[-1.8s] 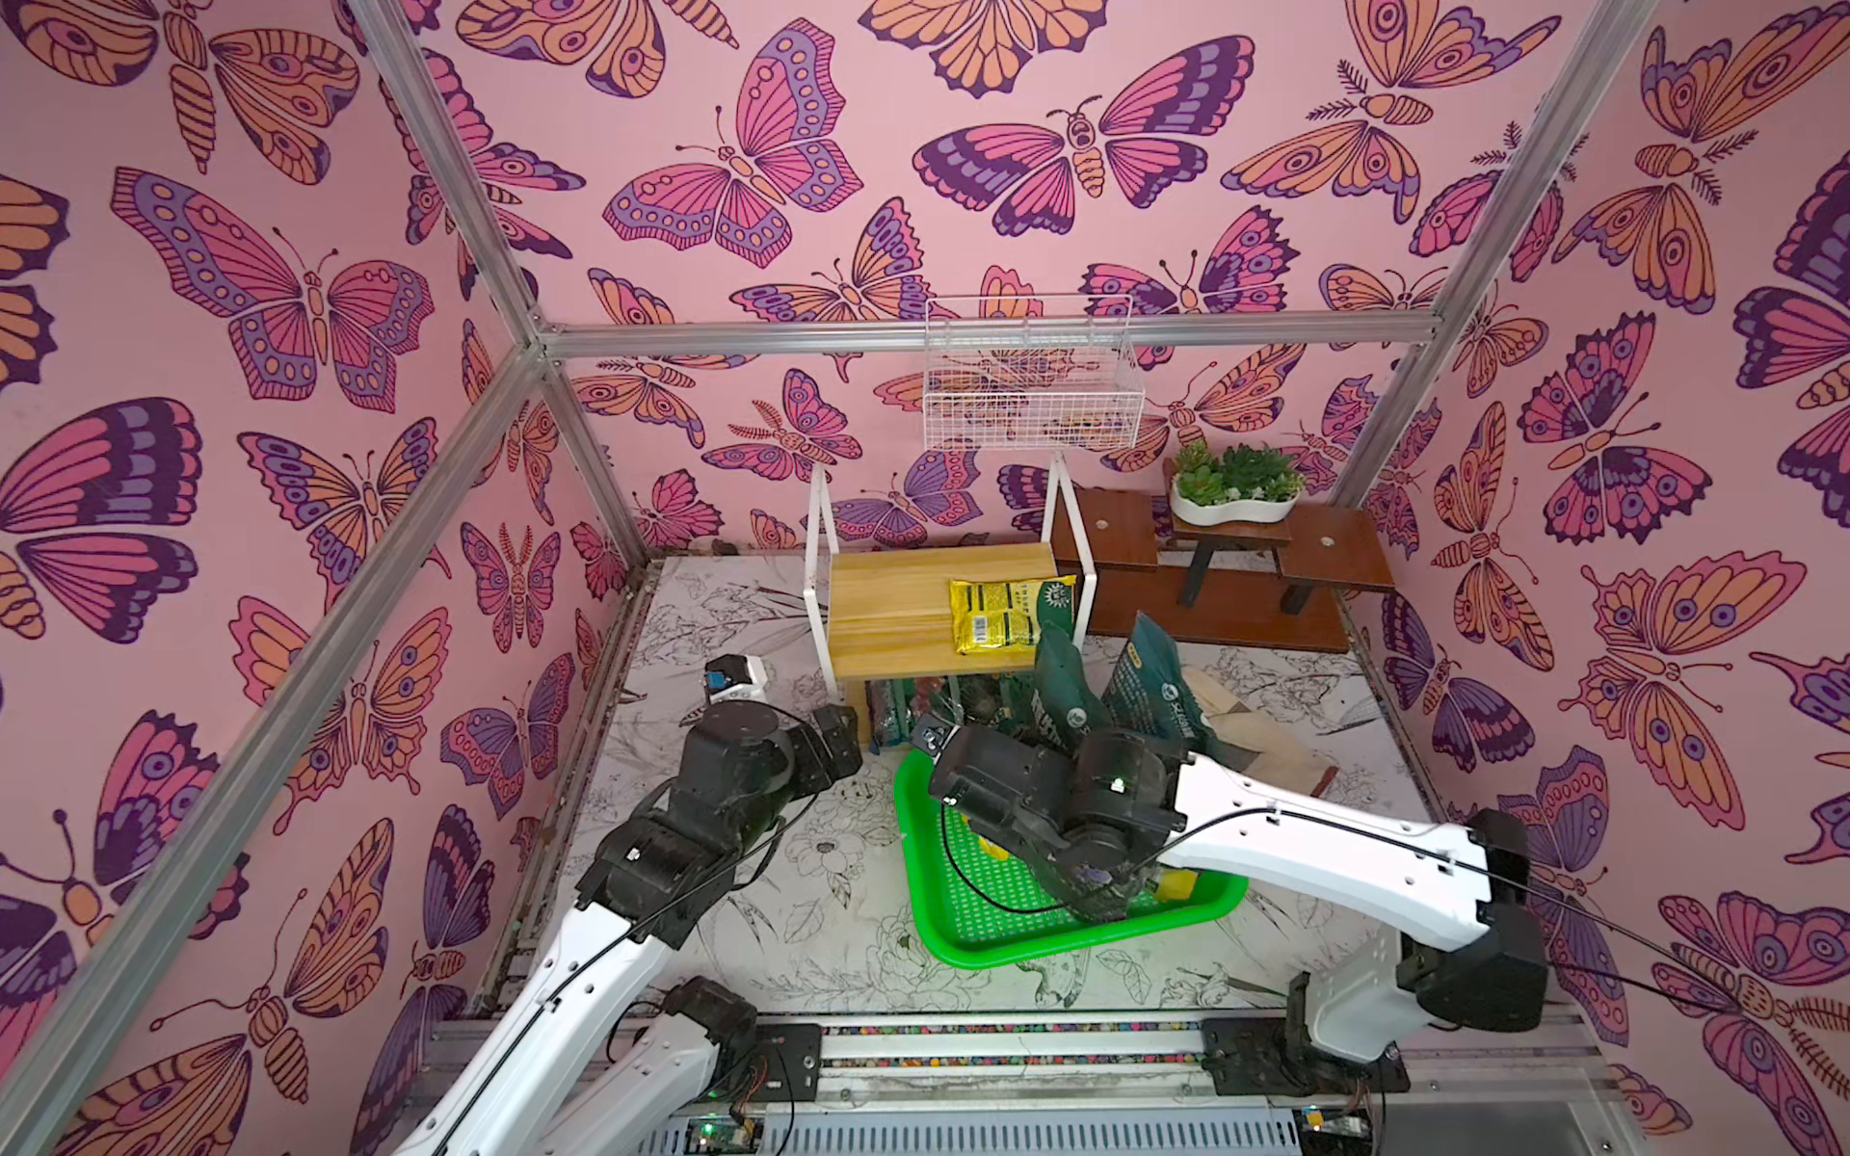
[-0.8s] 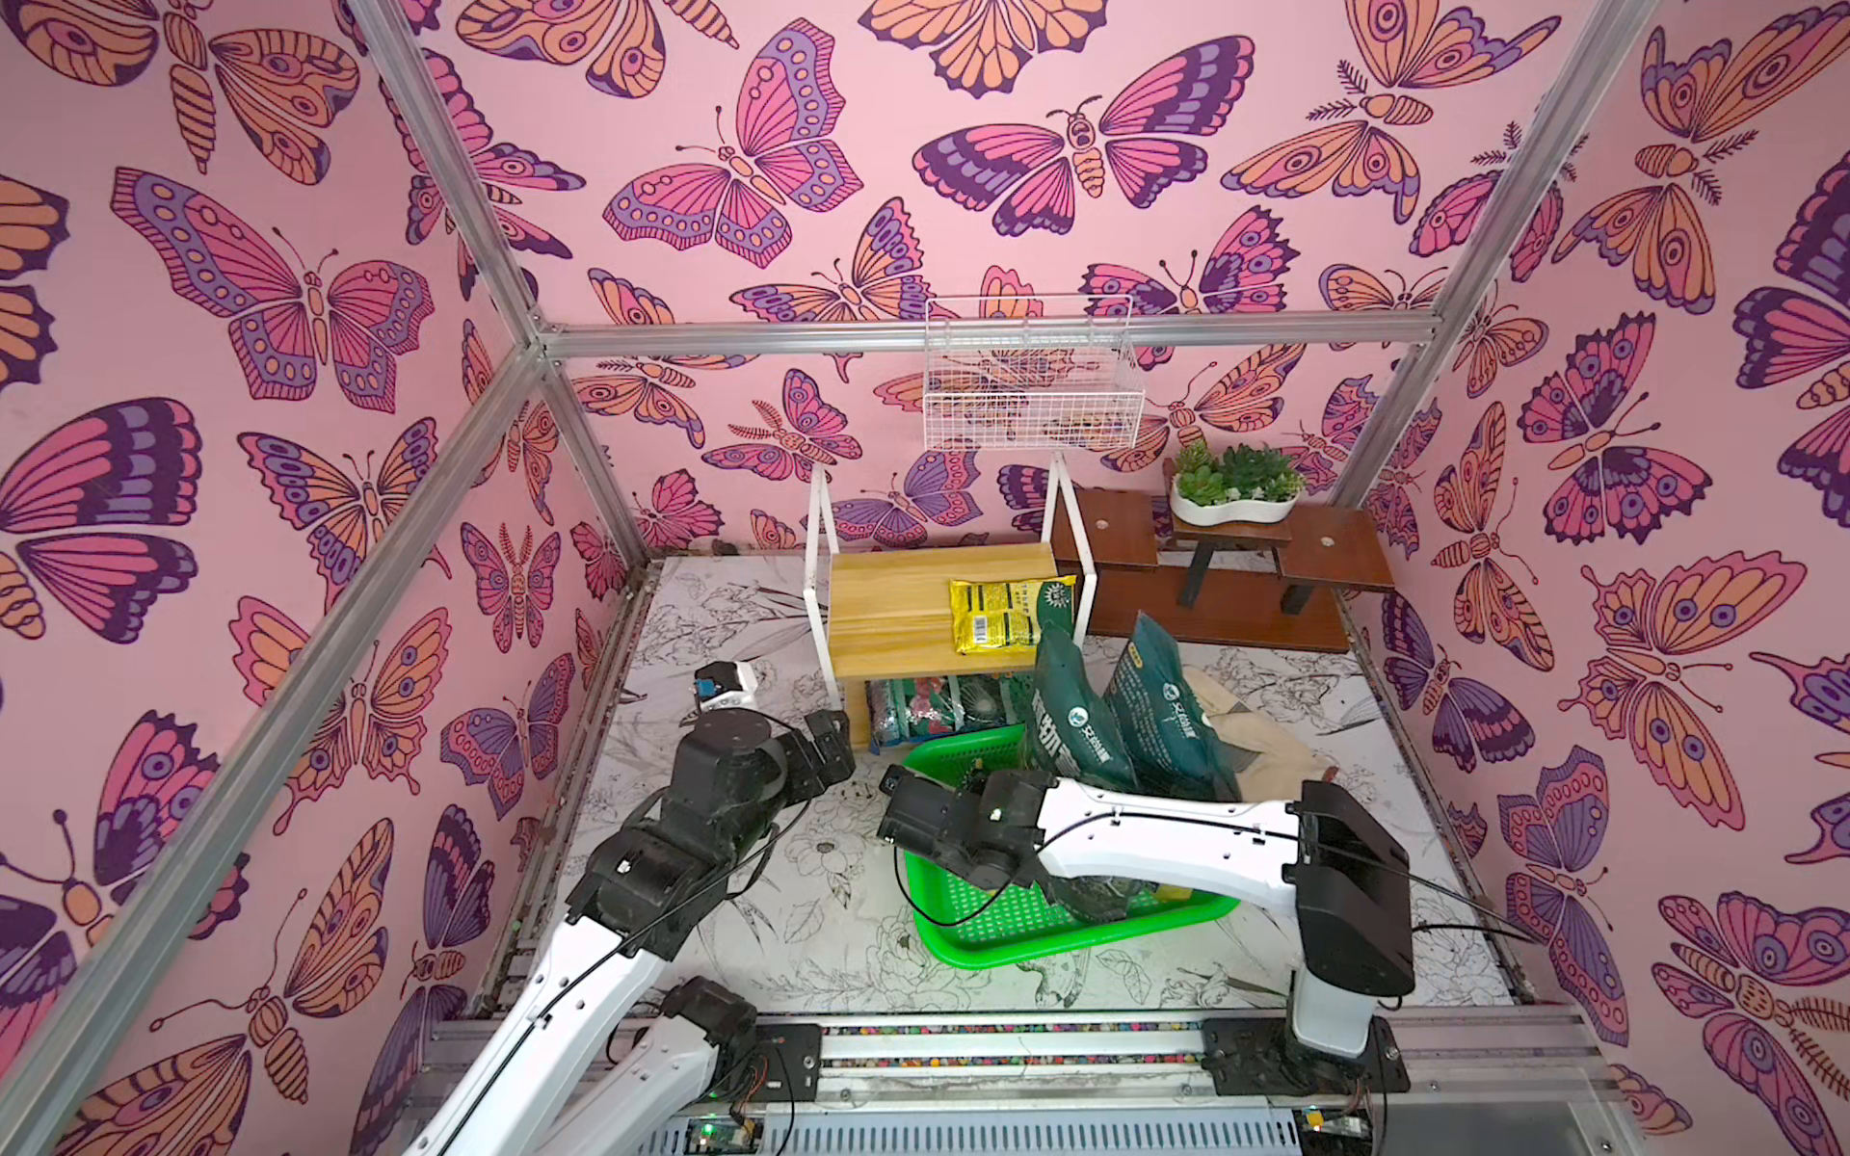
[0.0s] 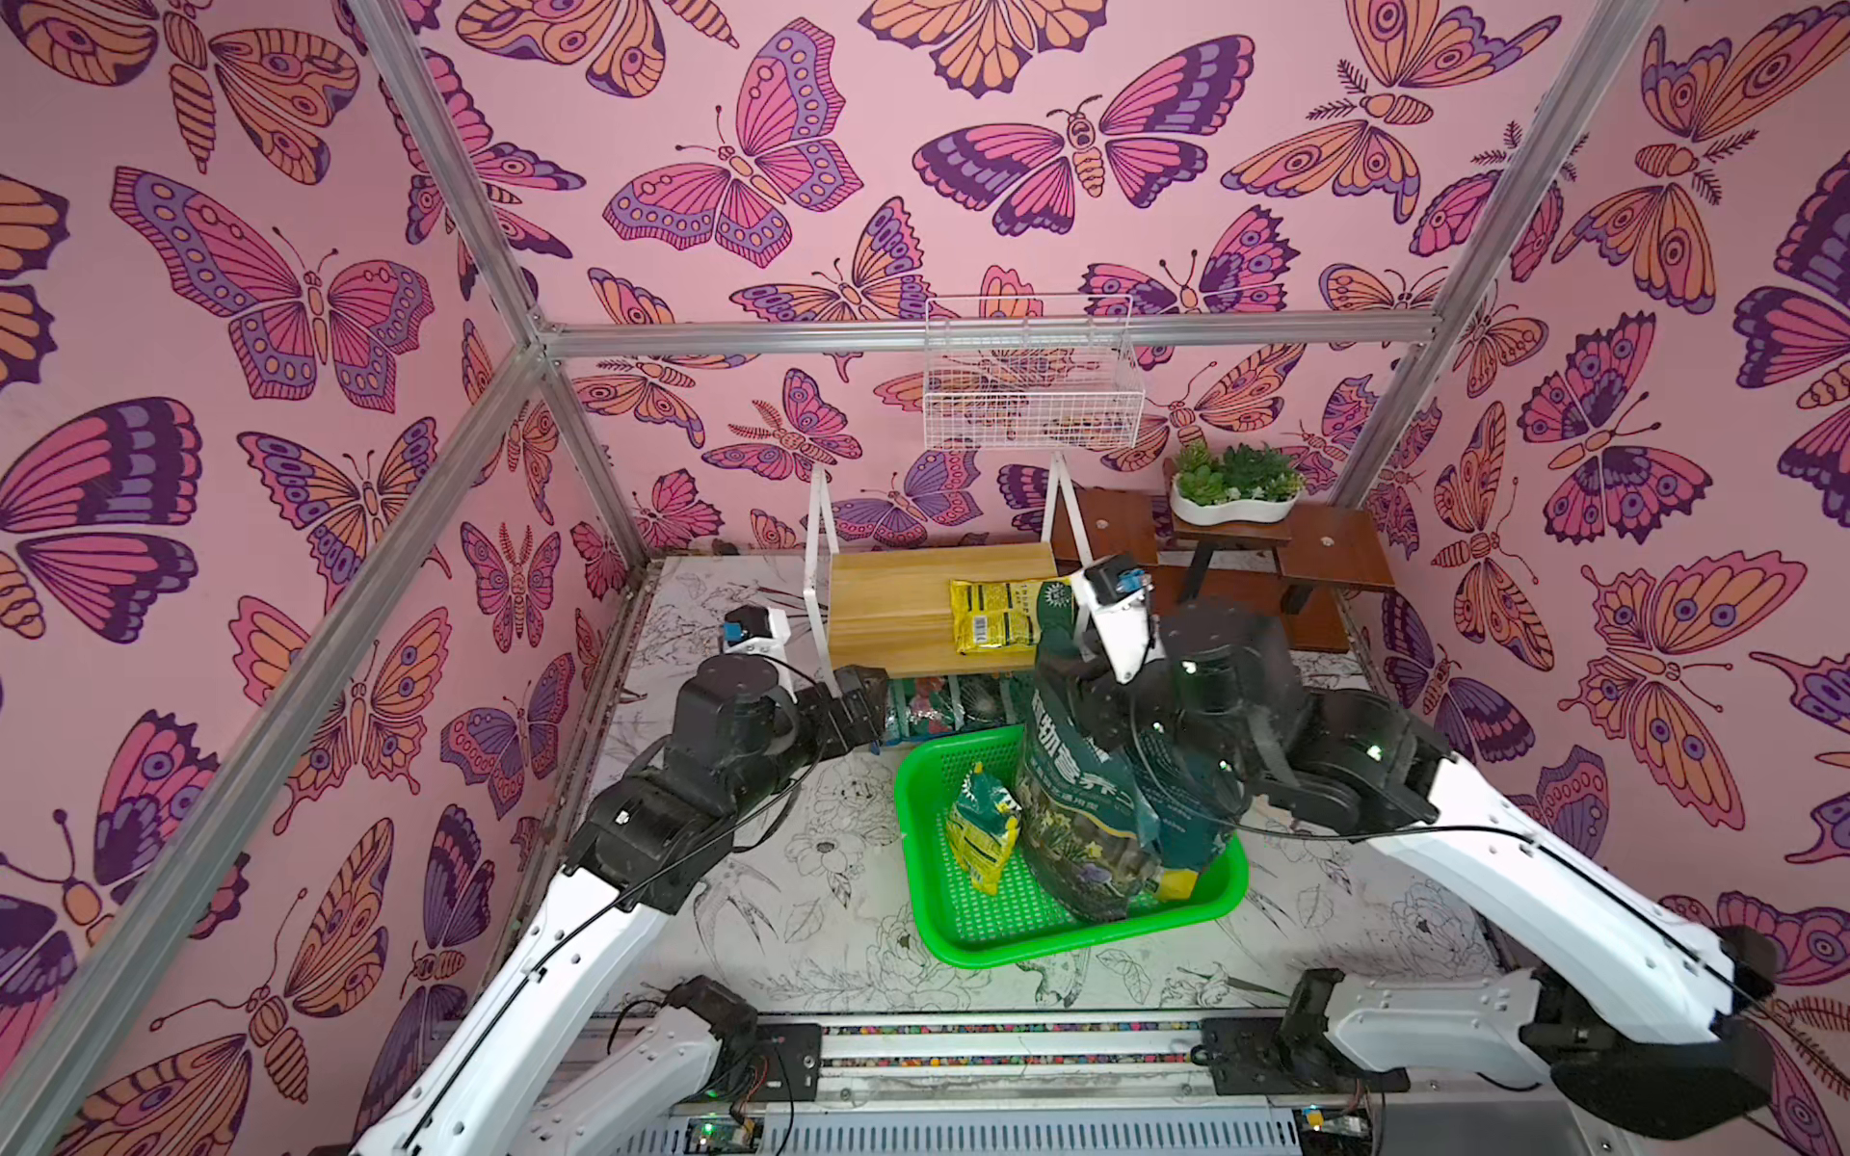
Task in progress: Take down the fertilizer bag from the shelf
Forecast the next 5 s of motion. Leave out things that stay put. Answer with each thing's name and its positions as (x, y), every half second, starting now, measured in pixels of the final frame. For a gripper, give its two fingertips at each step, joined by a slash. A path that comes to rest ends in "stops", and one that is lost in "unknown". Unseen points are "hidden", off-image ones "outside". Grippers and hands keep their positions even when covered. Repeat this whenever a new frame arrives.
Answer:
flat yellow fertilizer packet: (1009, 613) (1009, 613) (1009, 613) (1009, 613) (999, 619) (982, 629) (971, 634) (971, 633) (970, 633) (961, 628) (942, 639)
robot's left gripper: (815, 700)/(886, 677) (908, 658)/(962, 643) (936, 652)/(980, 637) (949, 652)/(982, 640) (968, 646)/(974, 644) (944, 648)/(946, 647) (910, 668)/(954, 651) (922, 681)/(961, 666) (942, 673)/(951, 669) (934, 644)/(939, 643) (920, 625)/(925, 624)
robot's right gripper: (1039, 670)/(1082, 643) (1091, 651)/(1131, 635) (1113, 654)/(1153, 640) stops

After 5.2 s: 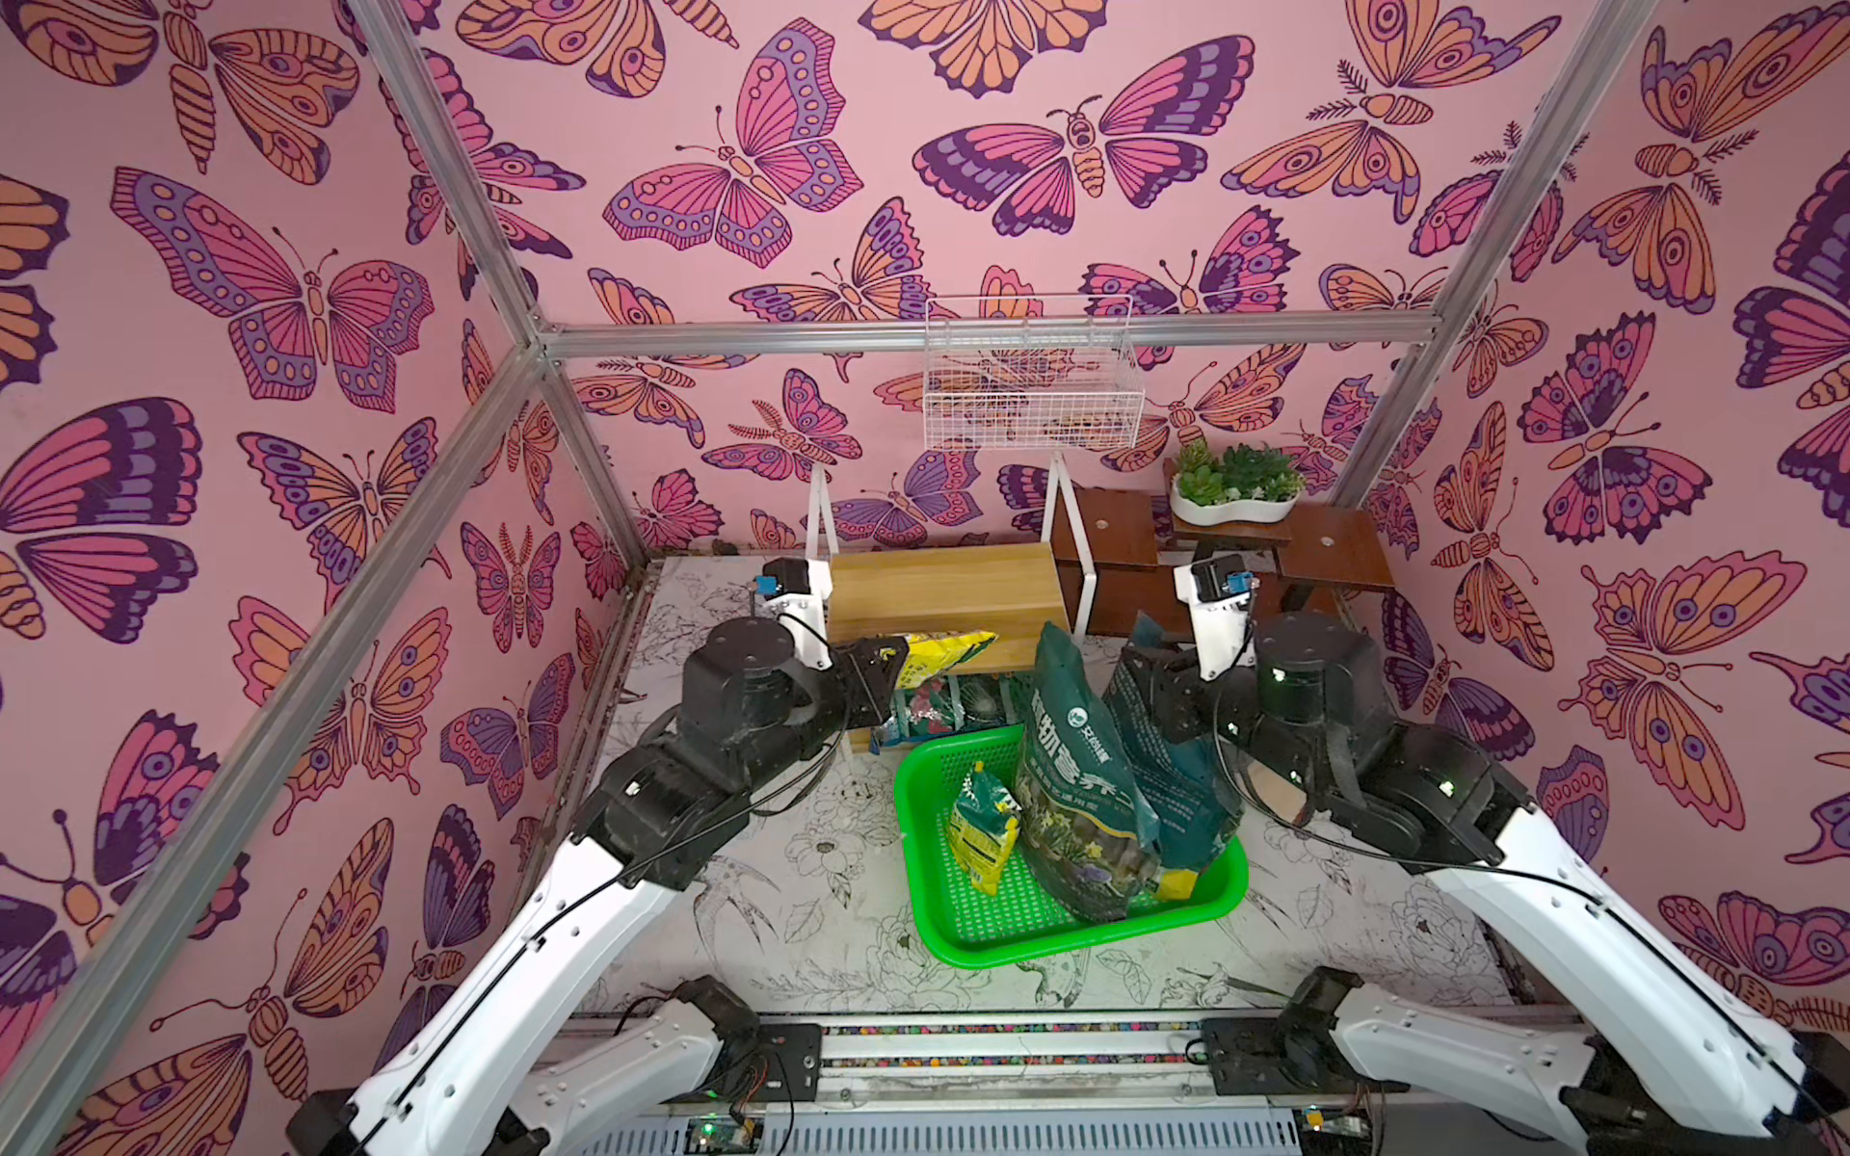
flat yellow fertilizer packet: (934, 656) (943, 762) (968, 839) (963, 841) (947, 823) (943, 810) stops
robot's left gripper: (901, 646)/(905, 645) (905, 744)/(910, 745) (952, 809)/(957, 812) (935, 798)/(939, 801) (935, 763)/(982, 799) (834, 657)/(930, 683) (726, 617)/(817, 604) (745, 593)/(805, 573) (767, 570)/(804, 538) (817, 545)/(833, 524) (820, 534)/(822, 530)
robot's right gripper: (1123, 654)/(1162, 642) (1123, 654)/(1162, 642) (1124, 655)/(1163, 642) (1128, 659)/(1166, 647) (1128, 661)/(1166, 648) (1127, 660)/(1167, 648) (1074, 565)/(1117, 556) (1078, 538)/(1105, 541) (1059, 540)/(1077, 550) (1059, 541)/(1065, 546) (1053, 541)/(1058, 545)

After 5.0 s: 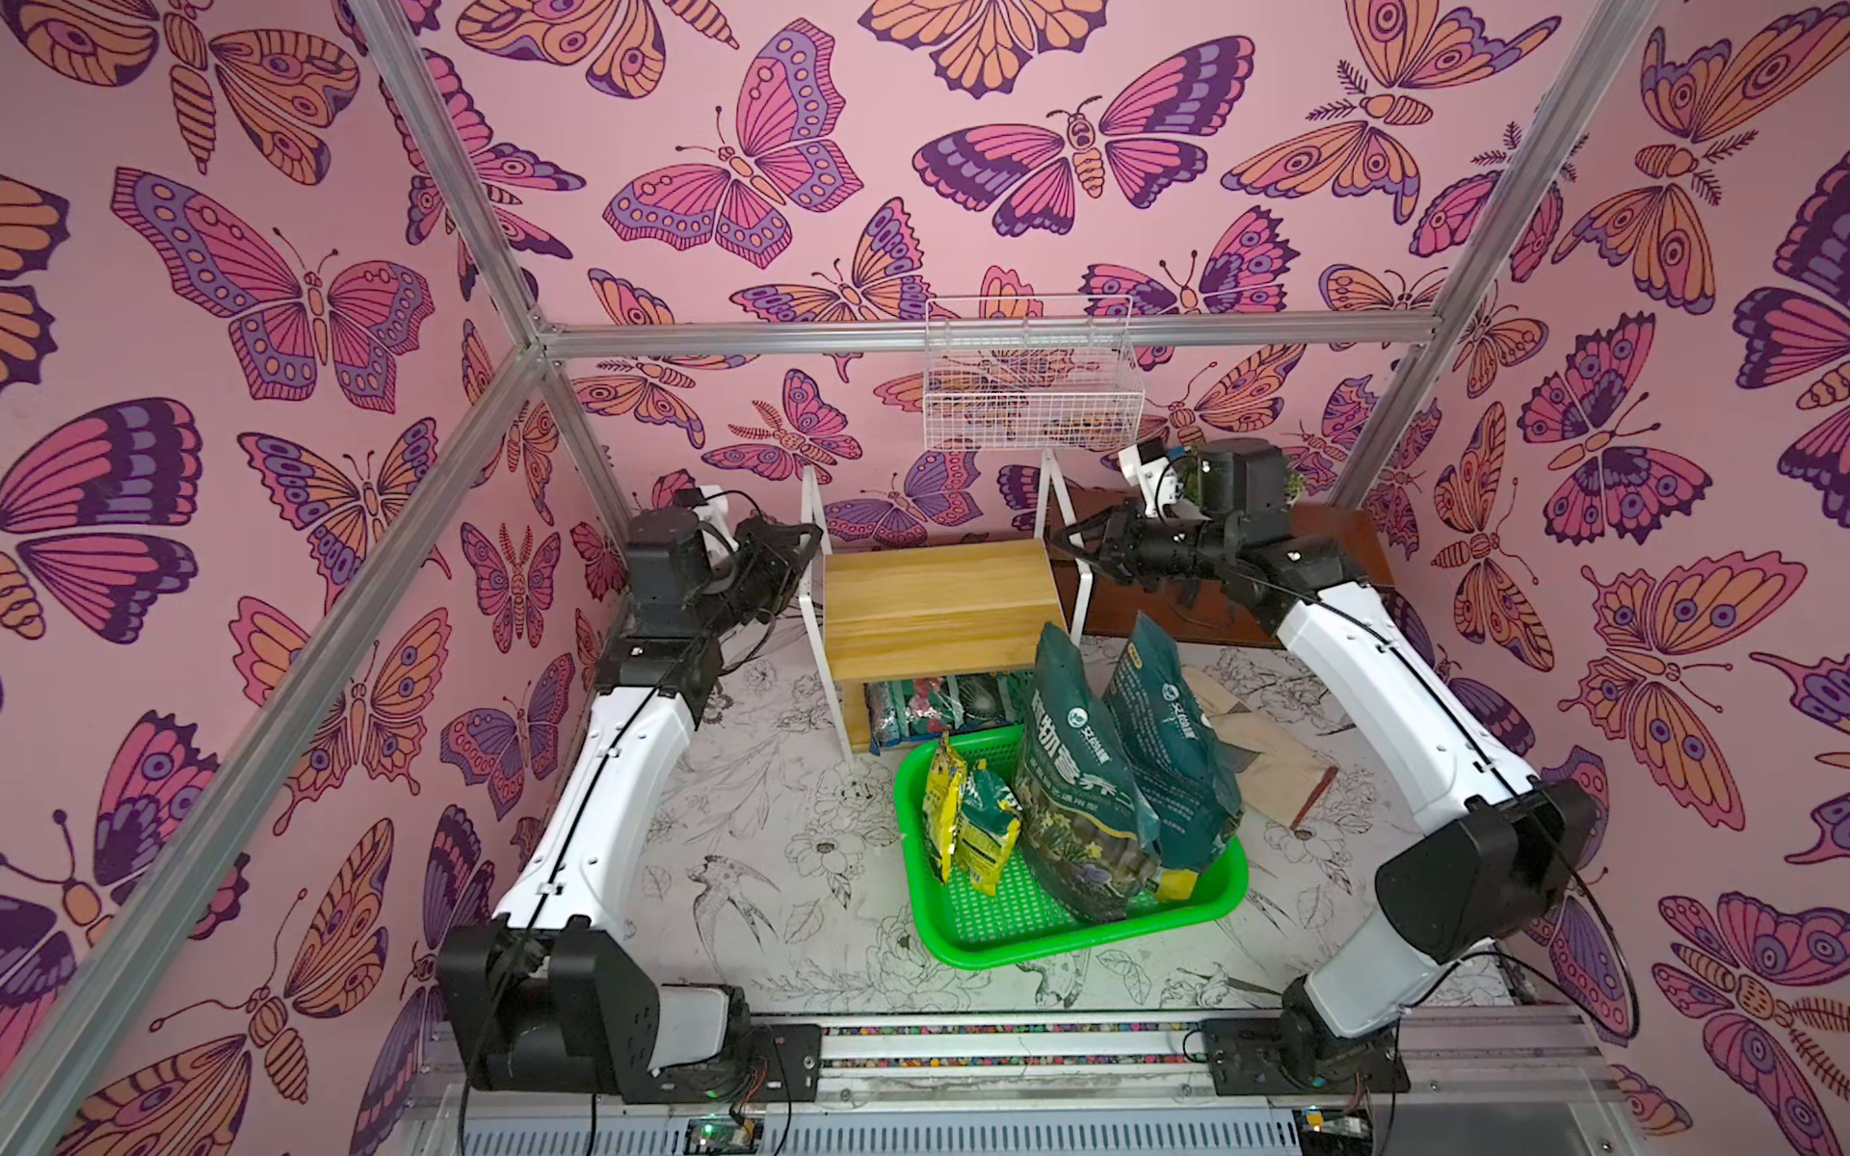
wooden shelf with white frame: (942, 627) (900, 633) (874, 635) (855, 641) stops
green soil bag with red lettering: (954, 696) (926, 696) (900, 696) (884, 701) (877, 705) stops
robot's left gripper: (820, 535)/(822, 530) (769, 565)/(774, 560) (738, 569)/(743, 563) (716, 584)/(721, 577) (671, 556)/(724, 517) (654, 545)/(717, 517) (735, 626)/(791, 605) (670, 668)/(723, 625) (661, 679)/(706, 630) (652, 690)/(701, 640) (648, 692)/(697, 641)
robot's right gripper: (1053, 541)/(1057, 545) (1010, 537)/(1014, 541) (976, 529)/(979, 532) (954, 529)/(958, 532) (954, 523)/(978, 533) (1057, 497)/(1098, 504) (951, 697)/(991, 661) (881, 802)/(907, 761) (827, 815)/(843, 784) (806, 796)/(837, 746) (835, 744)/(848, 726)

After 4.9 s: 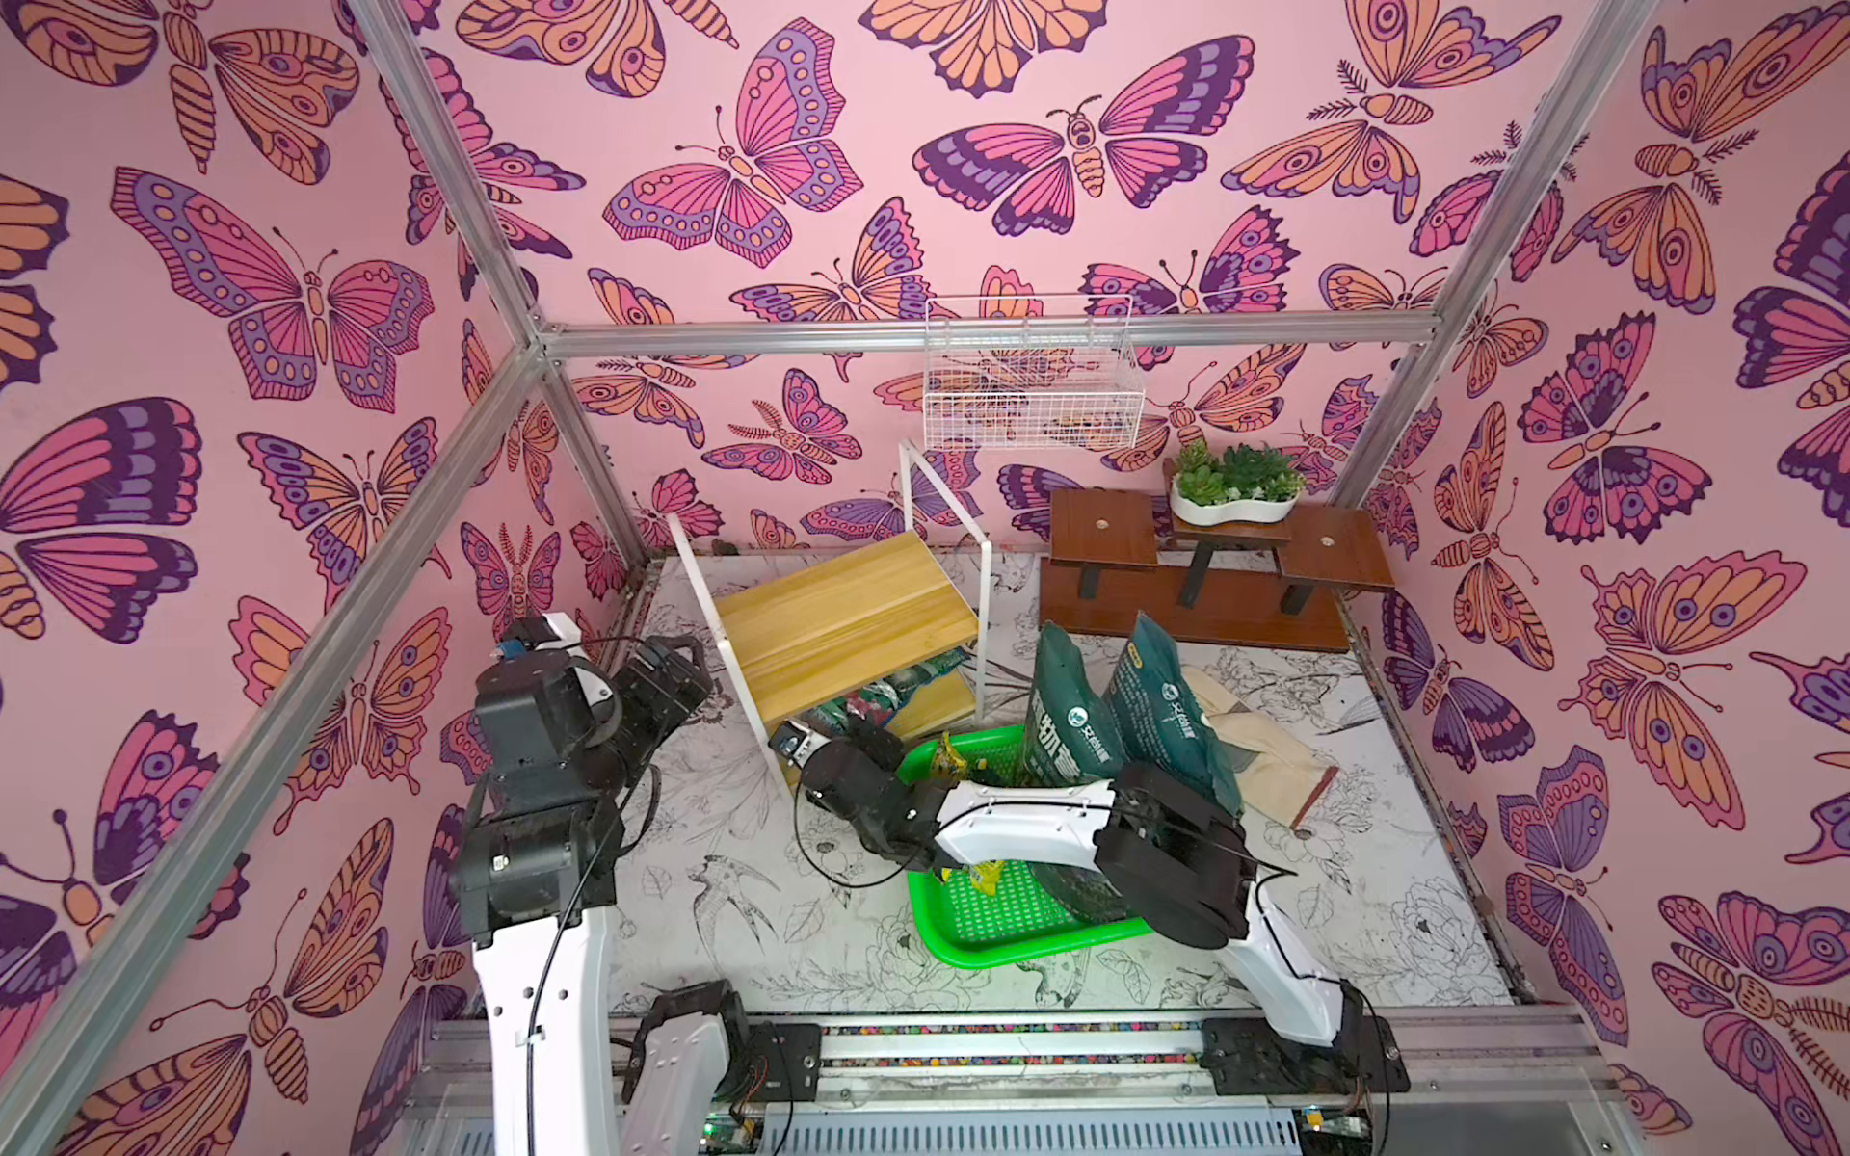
green soil bag with red lettering: (867, 694) (863, 702) (875, 709) (884, 715) (912, 709) (954, 696) (971, 669) (967, 666) (970, 678) stops
robot's left gripper: (648, 692)/(697, 642) (649, 692)/(697, 641) (667, 690)/(715, 641) (676, 687)/(724, 631) (737, 641)/(754, 580) (835, 635)/(822, 566) (848, 614)/(834, 544) (911, 646)/(906, 573) (947, 705)/(942, 632) (983, 700)/(980, 631) (968, 656)/(967, 644)
robot's right gripper: (825, 761)/(854, 719) (847, 743)/(852, 737) (892, 740)/(898, 732) (916, 723)/(922, 716) (977, 715)/(984, 706) (1036, 696)/(1042, 685) (1081, 667)/(1088, 655) (1042, 671)/(1048, 658) (1061, 657)/(1068, 643) (1055, 658)/(1062, 645) (1061, 676)/(1068, 663)

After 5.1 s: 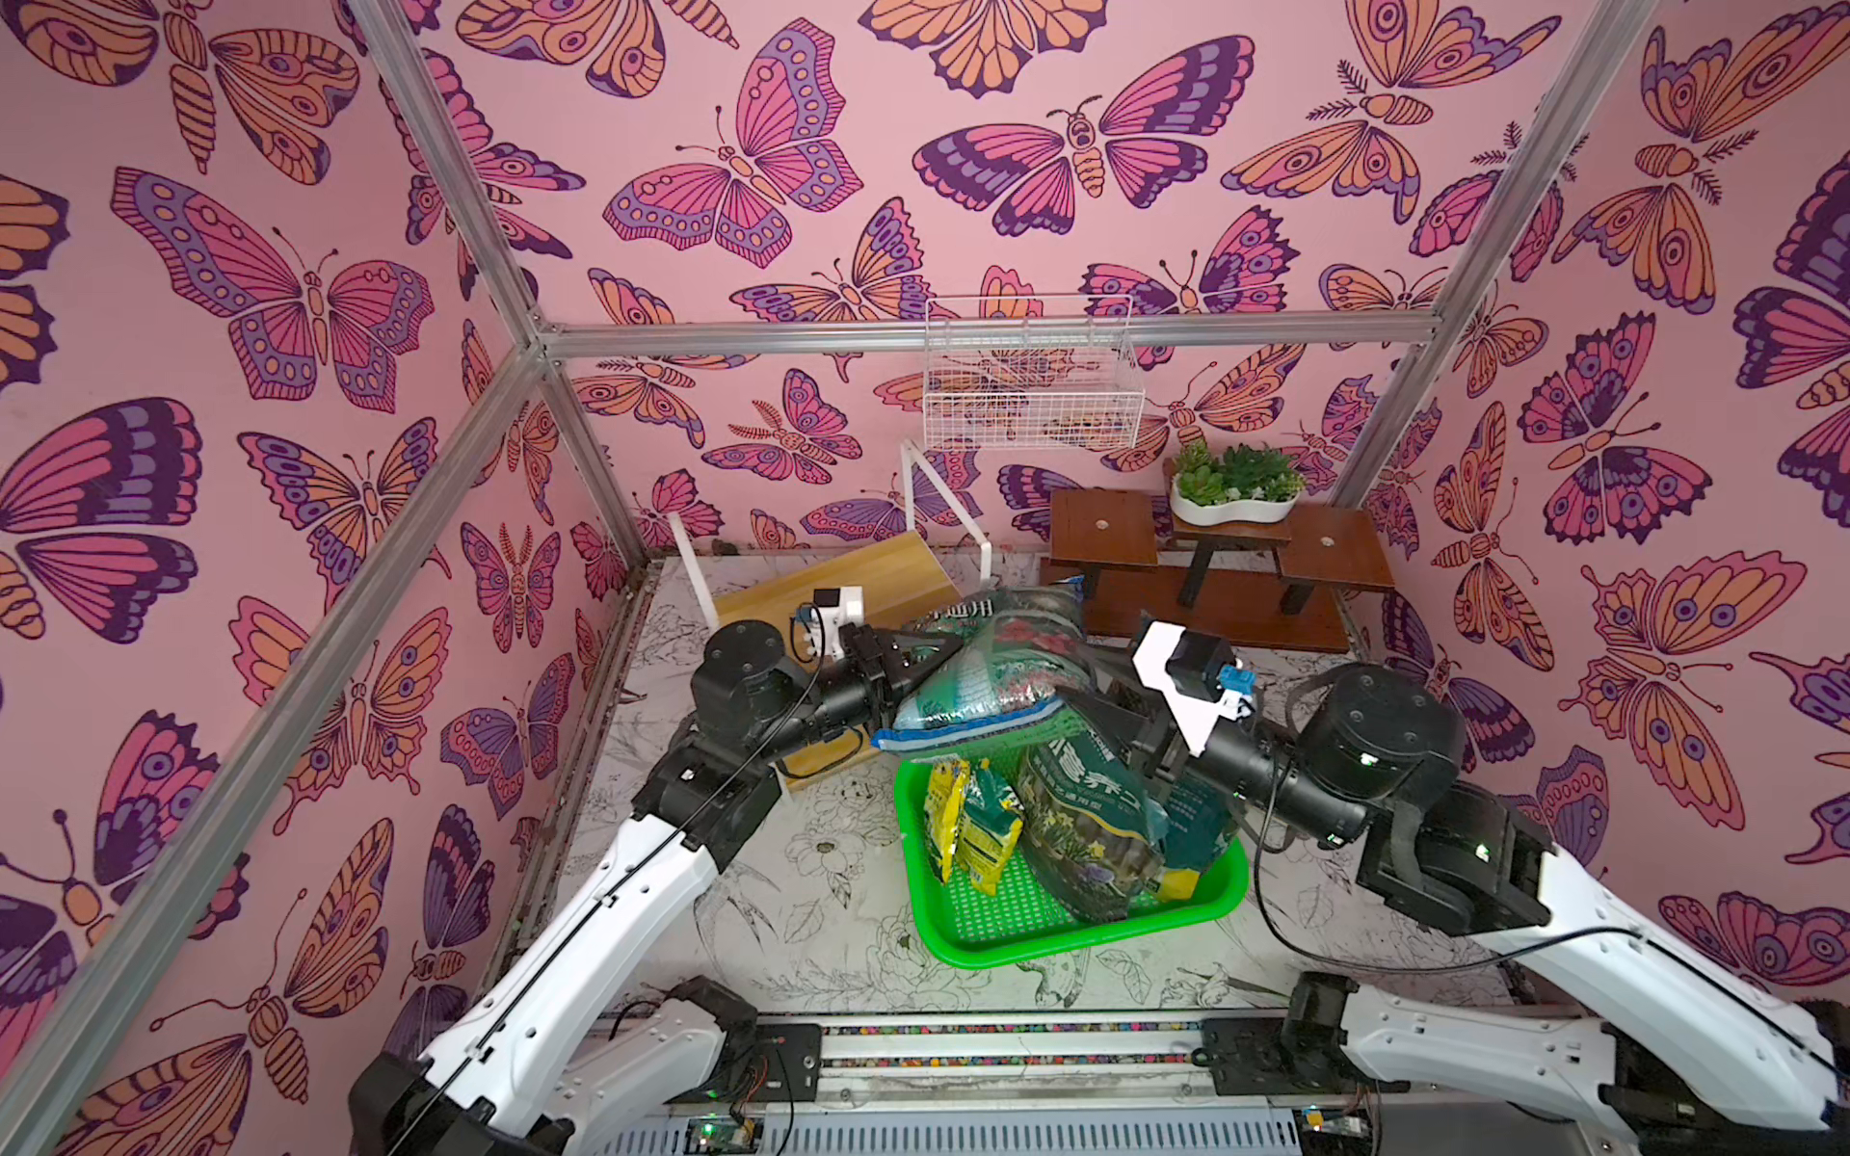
green soil bag with red lettering: (983, 673) (939, 699) (939, 716) (939, 722) (952, 712) (959, 699) (986, 682) (980, 760) (980, 795) (982, 818) (984, 841)
robot's left gripper: (959, 654)/(960, 642) (907, 675)/(913, 677) (909, 713)/(916, 720) (899, 709)/(906, 717) (922, 694)/(929, 702) (887, 675)/(929, 717) (781, 662)/(845, 680) (717, 664)/(789, 656) stops
robot's right gripper: (1057, 689)/(1080, 649) (1108, 622)/(1183, 549) (1055, 563)/(1075, 572) (1025, 587)/(1044, 599) (997, 607)/(1004, 610) (997, 622)/(997, 622) (999, 627)/(1000, 627) (1001, 704)/(1001, 704) (993, 749)/(993, 748) (1001, 796)/(1001, 796) (1006, 836)/(1012, 827)

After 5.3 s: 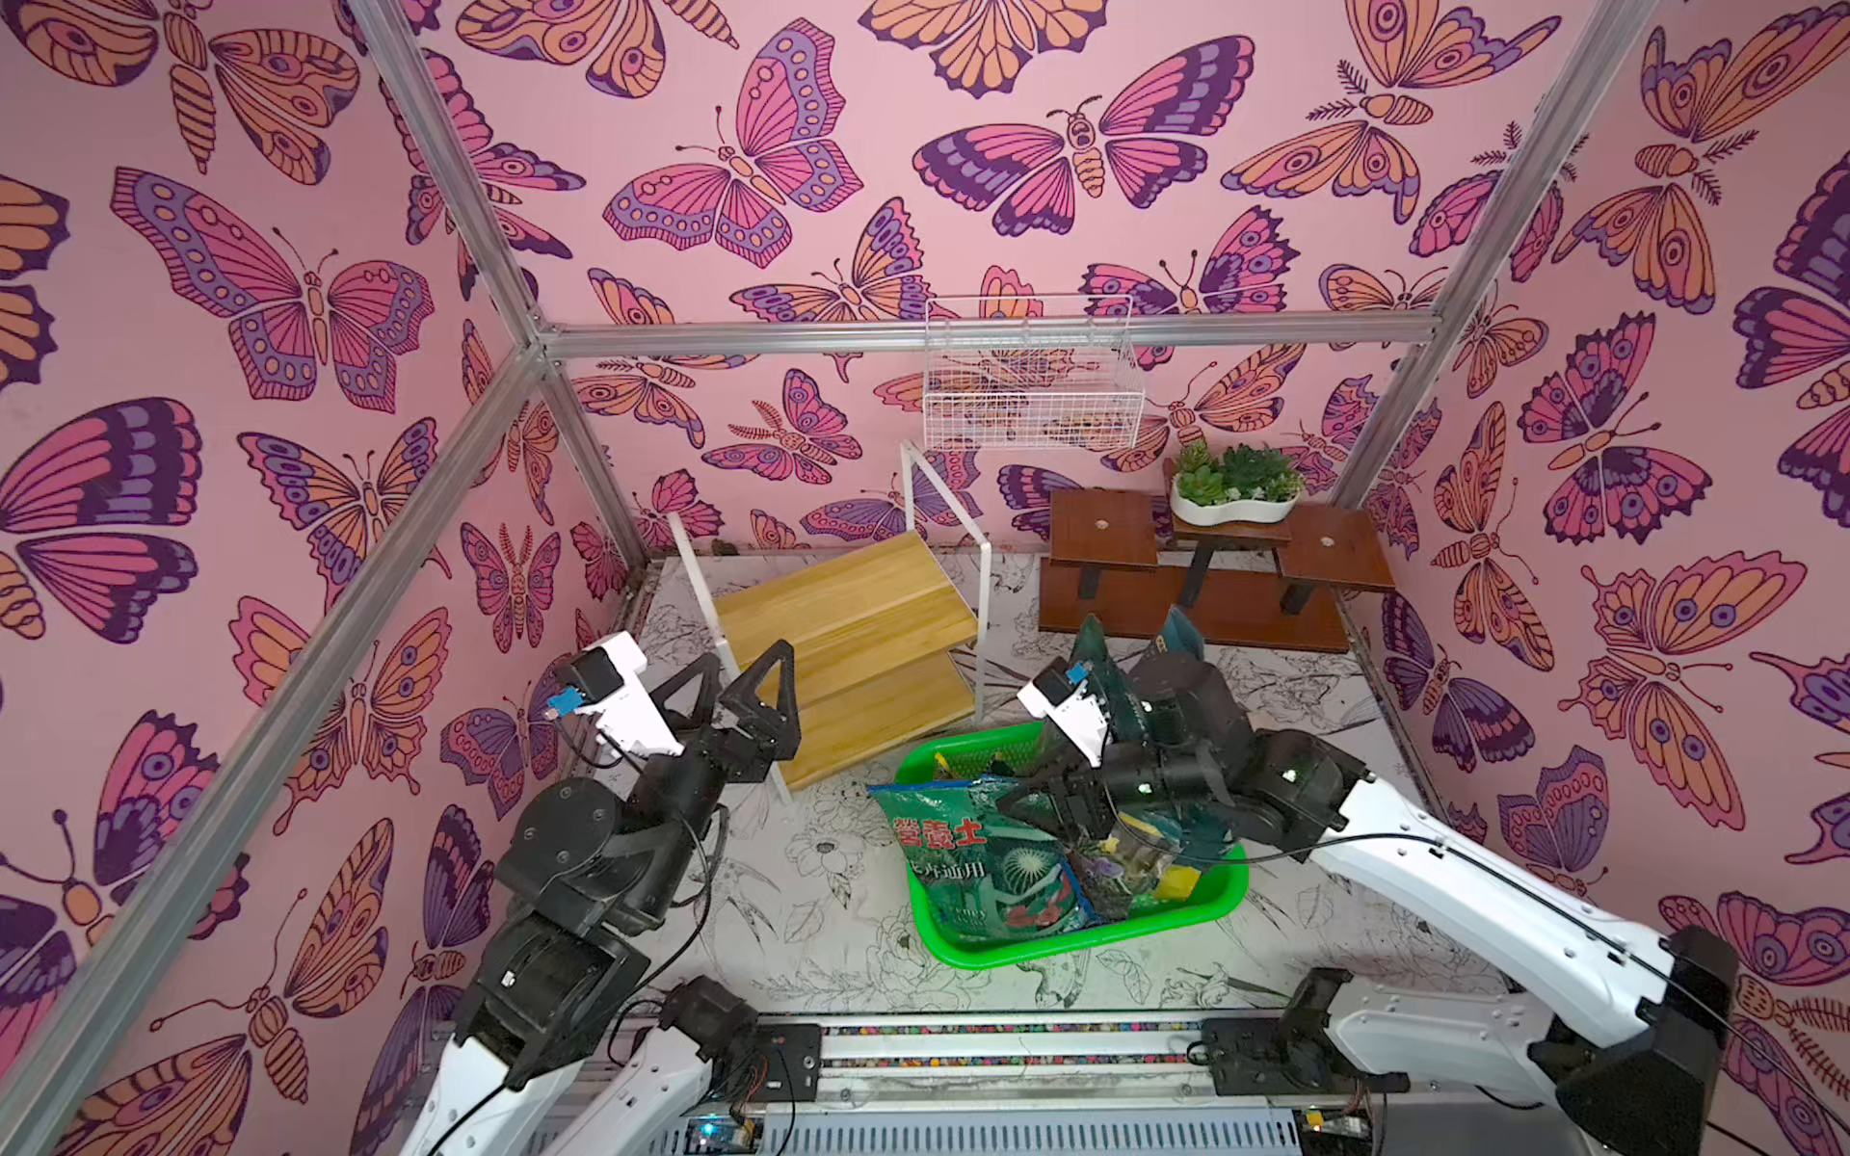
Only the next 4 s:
robot's left gripper: (715, 657)/(788, 643) (608, 588)/(712, 555) (542, 637)/(627, 580) (572, 724)/(648, 669) (609, 791)/(677, 741) (670, 761)/(740, 730) (692, 744)/(763, 724) (686, 729)/(757, 707) (684, 729)/(756, 707)
robot's right gripper: (1000, 807)/(1019, 779) (1098, 602)/(1144, 574) (1229, 586)/(1286, 592) (1280, 647)/(1348, 665) (1270, 730)/(1337, 748) (1229, 713)/(1297, 720) stops

